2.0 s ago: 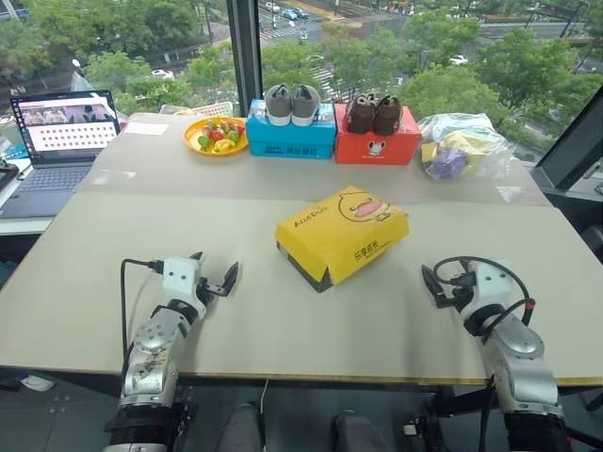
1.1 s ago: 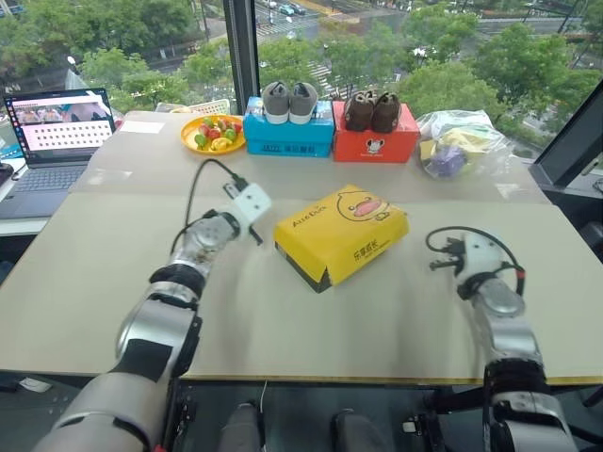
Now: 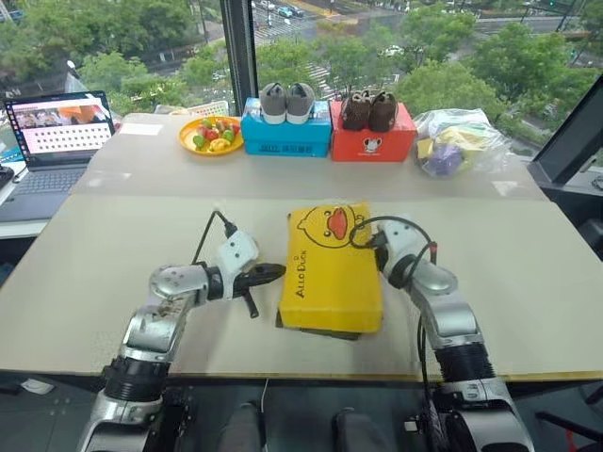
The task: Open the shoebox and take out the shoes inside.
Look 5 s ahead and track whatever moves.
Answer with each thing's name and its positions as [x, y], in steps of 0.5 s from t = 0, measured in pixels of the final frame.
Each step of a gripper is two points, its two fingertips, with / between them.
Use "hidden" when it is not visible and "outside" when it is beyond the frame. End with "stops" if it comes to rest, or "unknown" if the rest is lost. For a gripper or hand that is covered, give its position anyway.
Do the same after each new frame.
yellow shoebox: [331, 272] [333, 288] [333, 294] [333, 294] [333, 294] [330, 282] [273, 307] [283, 309] stops
left gripper: [284, 267]/[285, 271] [282, 293]/[285, 297] [221, 218]/[229, 255] [234, 150]/[244, 202] [221, 127]/[233, 184] [205, 114]/[219, 171] [164, 77]/[187, 141] [179, 154]/[197, 207] [192, 161]/[207, 212] [205, 169]/[218, 218] [202, 169]/[216, 218]
right gripper: [370, 240]/[367, 244] [362, 247]/[357, 252] [421, 237]/[416, 242] [404, 278]/[402, 281] [392, 273]/[390, 276] [358, 249]/[357, 253] [217, 273]/[215, 277] [279, 227]/[276, 234] [283, 242]/[280, 249] [287, 258]/[285, 265] [285, 264]/[279, 274]

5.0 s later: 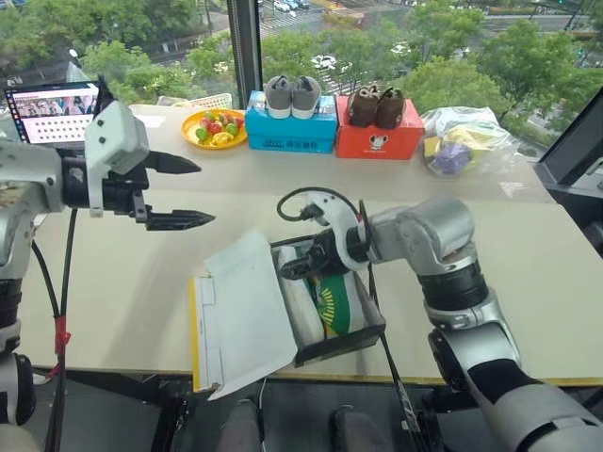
yellow shoebox: [283, 309] [293, 304] [305, 298] [338, 322] [344, 329] [309, 284] [330, 316] [337, 275] [344, 275] [351, 274] [354, 274]
green shoe with white sole: [302, 295] [315, 293] [332, 290] [362, 308] [366, 309] [332, 267] [347, 285] [358, 256] [393, 218] [429, 181] [510, 184]
green shoe with white sole: [338, 293] [352, 292] [368, 290] [404, 308] [409, 305] [366, 256] [381, 274] [389, 250] [398, 245] [406, 241] [400, 237]
left gripper: [202, 169]/[216, 218] [202, 166]/[217, 214] [202, 162]/[218, 210] [214, 156]/[227, 206] [216, 157]/[228, 206] [216, 157]/[227, 207] [218, 155]/[230, 204] [224, 157]/[236, 206] [228, 158]/[239, 207] [231, 160]/[242, 207] [241, 165]/[252, 212]
right gripper: [285, 264]/[279, 274] [302, 258]/[295, 268] [321, 250]/[315, 259] [348, 268]/[342, 275] [347, 271]/[342, 279] [311, 236]/[305, 245] [320, 256]/[315, 265] [337, 229]/[332, 237] [374, 193]/[368, 201] [411, 157]/[405, 165] [489, 160]/[482, 169]

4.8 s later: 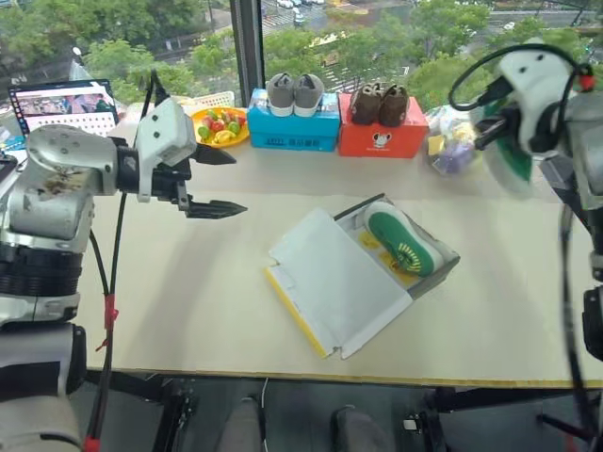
yellow shoebox: [354, 274] [354, 274] [354, 274] [354, 274] [354, 274] [354, 274] [354, 274] [354, 274] [355, 276] [356, 279] [327, 268]
green shoe with white sole: [504, 151] [519, 234] stops
green shoe with white sole: [403, 239] [396, 234] [396, 234] [403, 236] [403, 236] [401, 236] [400, 236] [400, 235] [400, 236] [399, 236] [376, 228]
left gripper: [236, 162]/[248, 208] [249, 169]/[257, 218] [252, 176]/[260, 223] [252, 177]/[260, 224] [250, 176]/[258, 224] [249, 176]/[257, 223] [250, 173]/[258, 220] [251, 170]/[259, 217] [250, 169]/[258, 217] stops
right gripper: [481, 120]/[476, 127] [500, 220]/[492, 232] [454, 151]/[422, 175] [398, 208]/[373, 230] [398, 218]/[380, 234] [396, 222]/[385, 232] [397, 207]/[381, 221] [397, 191]/[376, 210] [391, 198]/[371, 215] [389, 202]/[379, 216] [368, 194]/[361, 203]

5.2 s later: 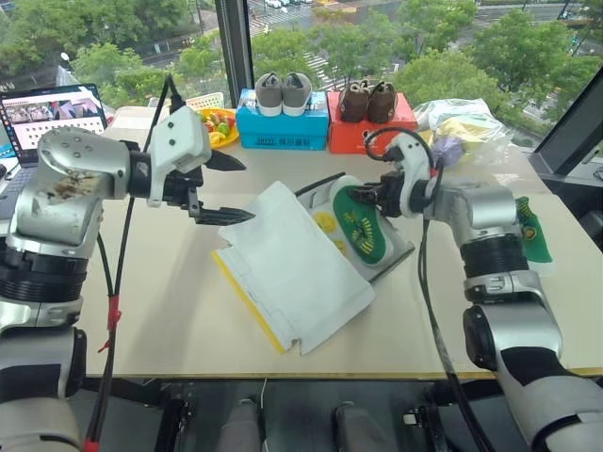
yellow shoebox: [308, 260] [304, 262] [309, 272] stops
green shoe with white sole: [361, 222] [351, 220] [345, 233] [344, 235] [344, 235] [350, 209] [360, 164] [448, 195] [457, 228] [465, 235] [465, 235]
left gripper: [246, 169]/[255, 216] [248, 169]/[256, 216] [248, 168]/[256, 216] [244, 168]/[254, 215] [241, 168]/[251, 215] [243, 166]/[253, 213] [248, 164]/[256, 211] [254, 167]/[262, 214] [254, 168]/[262, 215] [258, 168]/[268, 213] [196, 163]/[228, 187]
right gripper: [354, 188]/[349, 195] [342, 189]/[334, 196] [338, 176]/[322, 189] [340, 195]/[324, 209] [343, 214]/[329, 226] [350, 195]/[341, 202] [364, 151]/[359, 156] [452, 185]/[447, 190] [459, 218]/[454, 223] [499, 198]/[482, 202] [452, 188]/[418, 207]

